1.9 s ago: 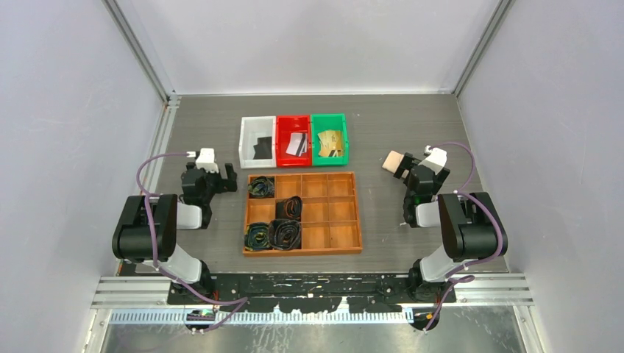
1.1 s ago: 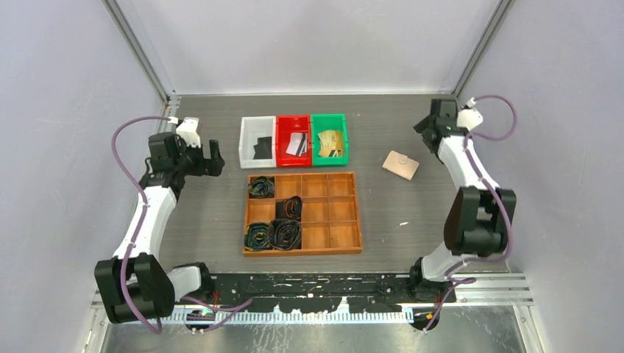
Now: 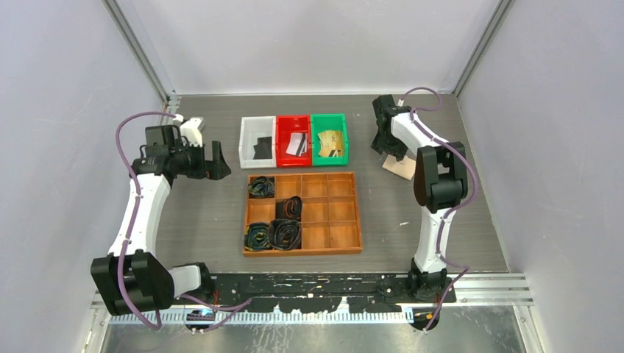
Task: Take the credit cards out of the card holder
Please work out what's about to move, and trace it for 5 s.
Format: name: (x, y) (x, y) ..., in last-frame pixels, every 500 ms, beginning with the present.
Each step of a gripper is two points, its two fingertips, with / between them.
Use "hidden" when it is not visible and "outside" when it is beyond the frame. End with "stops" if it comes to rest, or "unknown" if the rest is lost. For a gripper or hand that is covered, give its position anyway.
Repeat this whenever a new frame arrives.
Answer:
beige card holder: (401, 165) (402, 165) (383, 155) (360, 142) (329, 137) (298, 145) (297, 164) (296, 182) (295, 192) (294, 198) (297, 185)
robot's left gripper: (204, 168)/(230, 170) (204, 165)/(230, 167) (211, 162)/(236, 166) (247, 157)/(269, 172) (269, 148)/(291, 174) (271, 142)/(291, 161) (277, 149)/(278, 150) (284, 175)/(285, 177) (285, 195)/(285, 196) (283, 199)/(283, 201) (282, 180)/(284, 200)
robot's right gripper: (383, 154)/(400, 161) (388, 162)/(395, 164) (385, 159)/(385, 159) (363, 137)/(363, 137) (324, 128)/(324, 128) (288, 134)/(288, 134) (288, 135)/(288, 135) (296, 155)/(317, 152) (306, 184)/(320, 162) (296, 191)/(300, 181) (299, 178)/(300, 176)

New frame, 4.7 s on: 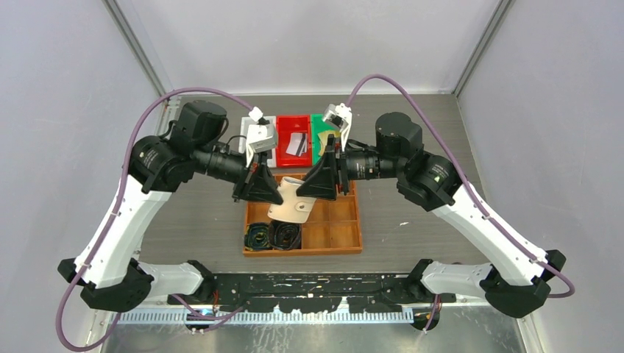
beige card holder: (293, 201) (300, 169) (295, 164) (291, 163) (290, 166) (290, 169) (290, 170) (286, 167) (278, 153) (266, 145) (266, 148)
robot's left gripper: (283, 198)/(283, 200) (274, 170)/(280, 184) (281, 164)/(285, 171) (280, 167)/(284, 174) (280, 175)/(280, 176) (280, 175)/(280, 176) (278, 169)/(281, 178) (282, 175)/(282, 177) (273, 155)/(274, 157) (263, 150)/(265, 151) (262, 154)/(265, 156)
robot's right gripper: (297, 191)/(299, 183) (309, 156)/(311, 155) (301, 151)/(302, 149) (297, 147)/(299, 147) (294, 150)/(301, 145) (294, 151)/(297, 148) (295, 154)/(295, 152) (291, 154)/(292, 153) (310, 122)/(330, 126) (280, 147)/(298, 150) (267, 151)/(282, 154)

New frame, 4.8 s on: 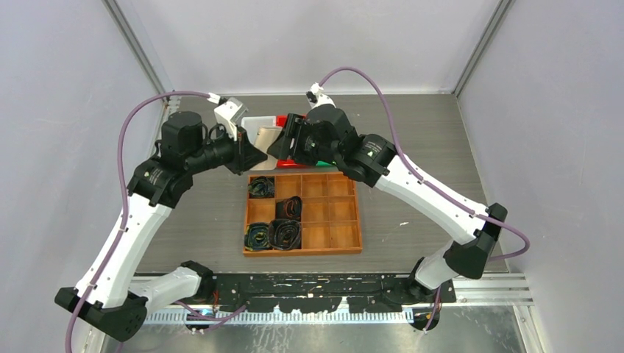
beige card holder: (266, 147) (265, 150) (265, 151) (266, 148) (264, 146) (263, 146) (261, 145) (259, 143) (259, 141) (261, 136) (261, 136)
robot's left gripper: (263, 153)/(265, 155) (261, 156)/(263, 158) (261, 156)/(263, 157) (259, 151)/(262, 153) (259, 149)/(261, 151) (259, 150)/(261, 152) (259, 150)/(261, 152) (256, 147)/(259, 149) (256, 146)/(259, 148) (256, 140)/(258, 142) (256, 141)/(259, 143)
robot's right gripper: (270, 151)/(286, 153) (271, 153)/(274, 154) (275, 151)/(275, 151) (287, 154)/(292, 155) (267, 150)/(282, 153) (265, 146)/(275, 148) (269, 146)/(276, 147) (270, 143)/(270, 143) (278, 144)/(278, 144) (287, 152)/(299, 154) (264, 143)/(281, 147)

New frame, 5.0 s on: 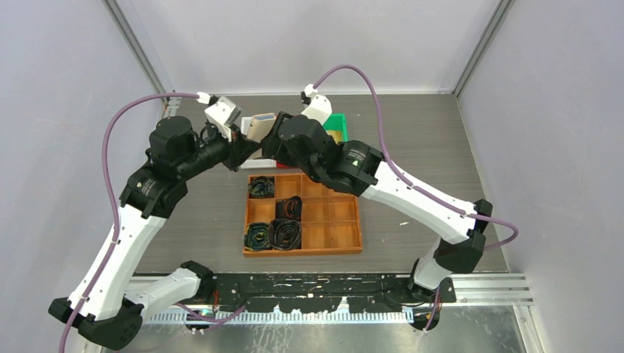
beige card holder: (261, 136) (260, 137) (260, 136) (260, 136) (261, 136) (270, 145) (281, 161) (282, 170) (277, 167) (292, 189) (295, 201)
robot's left gripper: (256, 141)/(259, 143) (257, 143)/(260, 145) (256, 141)/(259, 143) (254, 141)/(257, 143) (252, 139)/(255, 141) (263, 149)/(265, 152) (275, 166)/(276, 169) (277, 176)/(277, 178) (270, 158)/(280, 183) (262, 165)/(274, 194) (255, 183)/(259, 215)
robot's right gripper: (263, 143)/(281, 147) (267, 139)/(272, 140) (270, 137)/(270, 137) (270, 137)/(270, 137) (305, 145)/(308, 145) (298, 163)/(321, 157) (292, 173)/(303, 165) (296, 178)/(302, 172) (287, 175)/(288, 175) (294, 179)/(294, 179) (292, 194)/(292, 194)

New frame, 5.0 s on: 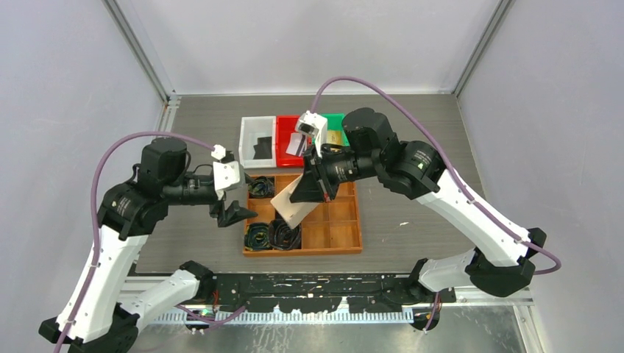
beige card holder: (295, 202) (277, 215) (263, 219) (267, 217) (286, 195) (295, 176) (296, 168) (296, 166) (294, 160) (294, 150) (293, 147)
robot's left gripper: (254, 182)/(258, 213) (271, 188)/(271, 224) (273, 197)/(267, 233) (271, 211)/(271, 213) (276, 202)/(276, 203) (285, 171)/(285, 172) (284, 171)/(284, 171) (284, 170)/(284, 170) (282, 167)/(282, 167) (281, 163)/(281, 166) (263, 168)/(261, 198)
robot's right gripper: (291, 199)/(291, 198) (267, 217)/(267, 217) (253, 220)/(252, 219) (264, 209)/(263, 207) (304, 194)/(307, 178) (322, 206)/(325, 192) (318, 195)/(322, 183) (319, 198)/(323, 185) (316, 181)/(318, 174) (305, 165)/(306, 163) (304, 159)/(305, 159)

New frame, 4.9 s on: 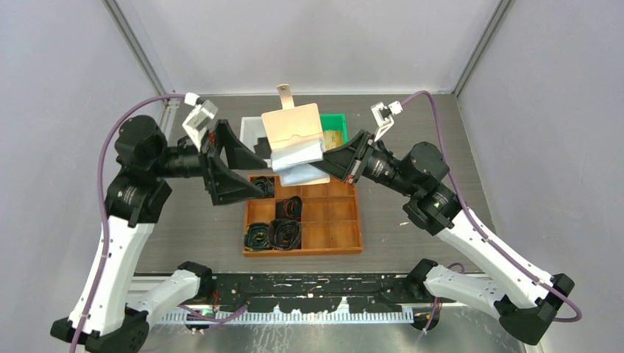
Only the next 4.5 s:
beige card holder: (295, 145) (281, 153) (273, 161) (270, 165) (264, 175) (268, 167) stops
robot's left gripper: (266, 166)/(263, 192) (260, 172)/(261, 192) (252, 168)/(259, 195) (251, 163)/(260, 192) (257, 173)/(259, 178) (262, 167)/(262, 168) stops
robot's right gripper: (308, 157)/(309, 157) (292, 166)/(292, 166) (288, 169)/(288, 169) (284, 175)/(284, 175) (274, 182)/(275, 183) (288, 193)/(288, 192) (296, 190)/(296, 189) (293, 184)/(296, 182) (289, 177)/(291, 175) (287, 163)/(289, 164)

